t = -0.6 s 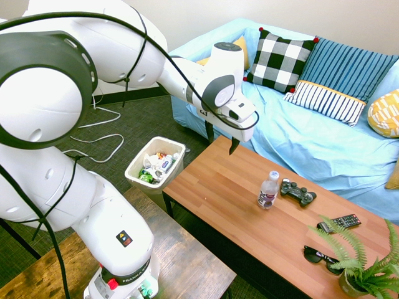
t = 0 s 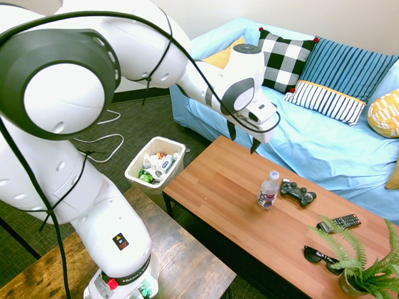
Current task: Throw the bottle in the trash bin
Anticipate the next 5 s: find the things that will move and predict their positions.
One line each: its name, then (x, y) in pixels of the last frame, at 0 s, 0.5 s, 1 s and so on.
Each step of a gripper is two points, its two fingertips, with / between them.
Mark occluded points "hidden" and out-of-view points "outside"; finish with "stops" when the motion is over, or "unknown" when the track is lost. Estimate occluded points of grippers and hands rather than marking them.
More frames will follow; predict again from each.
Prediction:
clear plastic water bottle: (269, 191) (269, 191) (269, 191) (269, 191) (269, 191) (269, 191) (255, 156) (184, 123) (173, 135) (165, 150) (158, 164)
gripper: (250, 152)/(233, 140) (275, 167)/(260, 152) (277, 184)/(264, 170) (277, 187)/(265, 172) (277, 187)/(267, 174) (274, 184)/(268, 176) (257, 149)/(252, 144) (178, 111)/(173, 108) (149, 124)/(145, 122) (149, 126)/(145, 124) (152, 128)/(146, 124)

